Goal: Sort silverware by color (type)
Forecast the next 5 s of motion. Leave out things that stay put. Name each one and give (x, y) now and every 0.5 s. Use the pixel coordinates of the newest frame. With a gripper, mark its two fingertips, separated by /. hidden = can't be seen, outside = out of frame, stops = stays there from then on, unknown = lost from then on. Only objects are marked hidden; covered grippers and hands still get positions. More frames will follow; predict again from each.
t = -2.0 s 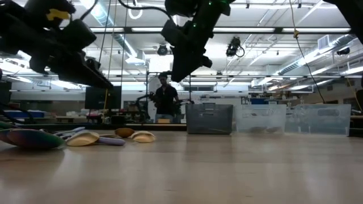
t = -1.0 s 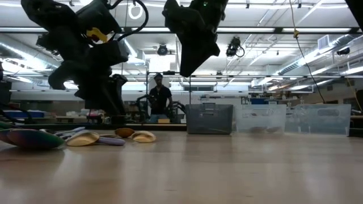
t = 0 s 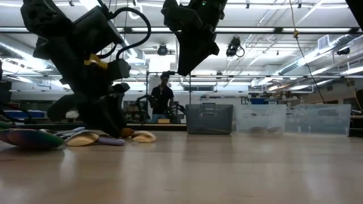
brown wooden spoon: (124, 133) (124, 126) (124, 107) (130, 54) (135, 24) (139, 15) (140, 15) (143, 12) (157, 31) (171, 50) (184, 68)
robot's left gripper: (125, 132)/(118, 138) (123, 135)/(122, 136) (121, 101)/(120, 101) (121, 29)/(120, 29) outside outside outside (124, 27)/(120, 22) (123, 33)/(119, 29) (124, 32)/(119, 27) (122, 36)/(117, 31)
robot's right gripper: (181, 74)/(184, 75) (180, 73)/(183, 75) (180, 72)/(182, 73) (162, 56)/(164, 55) (151, 46)/(155, 45) (149, 43)/(151, 42) (150, 44)/(150, 44) (150, 39)/(151, 40) (163, 54)/(164, 54) (175, 69)/(176, 69) (192, 80)/(193, 80)

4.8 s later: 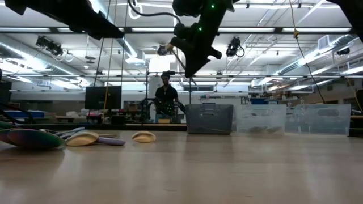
brown wooden spoon: (180, 62) (191, 78) (200, 96) (205, 107) (205, 109) (211, 127) stops
robot's left gripper: (122, 35)/(117, 31) (122, 37)/(116, 33) (122, 37)/(116, 33) (122, 37)/(116, 33) (122, 37)/(116, 33) (119, 43)/(114, 40) (116, 48)/(110, 46) (113, 55)/(106, 53) (112, 66)/(106, 64) (112, 68)/(105, 65) (107, 73)/(101, 70)
robot's right gripper: (187, 77)/(188, 77) (200, 92)/(201, 92) (209, 109)/(210, 109) (215, 121)/(216, 121) (214, 122)/(216, 123) (208, 118)/(212, 118) (203, 113)/(207, 113) (195, 99)/(198, 100) (176, 82)/(180, 84) (171, 77)/(175, 79) (163, 68)/(167, 71)

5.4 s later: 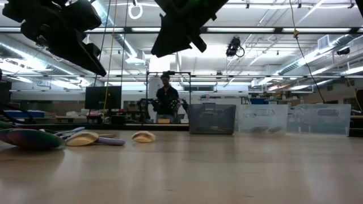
light wooden spoon: (143, 137) (143, 137) (143, 137) (143, 137) (143, 137) (143, 137) (140, 137) (140, 137) (143, 136) (151, 109) (160, 75)
broad light wooden spoon: (86, 138) (86, 138) (86, 138) (86, 138) (86, 138) (86, 138) (86, 138) (86, 138) (109, 139) (115, 139) (116, 139)
lavender utensil: (98, 139) (98, 139) (98, 139) (98, 139) (98, 139) (98, 139) (98, 139) (98, 139) (88, 138) stops
iridescent metal spoon: (35, 139) (35, 139) (35, 139) (35, 139) (35, 139) (35, 139) (35, 139) (35, 139) (42, 139) (46, 139) (48, 139)
robot's left gripper: (104, 74)/(97, 71) (96, 77)/(89, 70) (85, 97)/(76, 92) (102, 102)/(92, 102) (136, 108)/(126, 111) (142, 126)/(130, 129) (143, 134)/(132, 137) (139, 138)/(129, 141) (130, 143)/(127, 143) (130, 134)/(129, 134) (157, 96)/(156, 96)
robot's right gripper: (154, 53)/(158, 56) (151, 57)/(155, 60) (151, 55)/(156, 58) (160, 66)/(164, 68) (178, 83)/(181, 85) (187, 84)/(189, 86) (183, 79)/(186, 82) (177, 70)/(181, 74) (177, 68)/(181, 72) (185, 68)/(189, 70) (199, 43)/(203, 45)

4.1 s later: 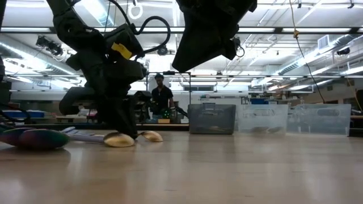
light wooden spoon: (144, 136) (153, 102) (162, 68) (168, 38) (165, 24) (162, 10) (161, 2) (162, 3) (167, 5) (173, 9) (178, 14)
robot's left gripper: (128, 143)/(127, 144) (134, 128)/(133, 129) (162, 83)/(162, 83) (176, 25)/(176, 25) outside outside outside outside outside (165, 4)/outside (145, 59)/(140, 51)
robot's right gripper: (177, 68)/(181, 72) (188, 60)/(191, 63) (201, 37)/(205, 40) (198, 18)/(203, 23) (180, 8)/(187, 13) outside outside outside (164, 2)/(164, 3) (171, 14)/(172, 15) (177, 28)/(178, 29)

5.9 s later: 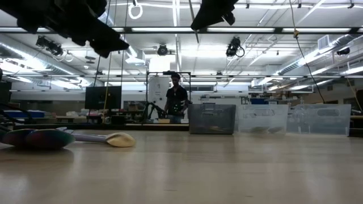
light wooden spoon: (192, 13) (194, 23) (198, 41) (200, 46) (204, 52) (207, 56) (206, 76) (208, 90) (212, 99) (213, 107) (214, 116)
robot's left gripper: (127, 47)/(119, 38) (123, 53)/(113, 44) (123, 53)/(114, 44) (127, 51)/(120, 44) (127, 49)/(121, 39) (130, 40)/(124, 27) (130, 39)/(125, 26) (129, 41)/(124, 28) (129, 41)/(124, 29) (129, 45)/(124, 34) (127, 62)/(122, 52)
robot's right gripper: (192, 29)/(193, 29) (198, 45)/(199, 45) (203, 64)/(203, 64) (204, 67)/(205, 68) (208, 72)/(209, 72) (210, 75)/(211, 75) (211, 93)/(211, 93) (213, 104)/(214, 105) (218, 111)/(219, 111) (219, 115)/(221, 115) (217, 114)/(219, 115)

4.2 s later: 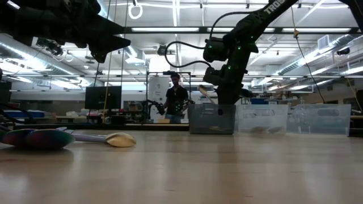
light wooden spoon: (213, 102) (213, 111) (214, 119) (214, 128) stops
robot's left gripper: (129, 43)/(124, 31) (129, 50)/(124, 39) (126, 65)/(120, 54) (115, 79)/(108, 70) (112, 86)/(103, 79) (90, 87)/(68, 78) (59, 105)/(30, 97) (73, 106)/(52, 100) (68, 102)/(46, 93) (61, 118)/(38, 113) (74, 129)/(50, 132)
robot's right gripper: (220, 114)/(221, 114) (219, 115)/(222, 115) (214, 111)/(216, 112) (202, 101)/(205, 103) (197, 99)/(199, 100) (190, 94)/(192, 96) (183, 78)/(186, 79) (167, 55)/(169, 56) (160, 45)/(162, 47) (161, 42)/(164, 44) (159, 39)/(162, 41)

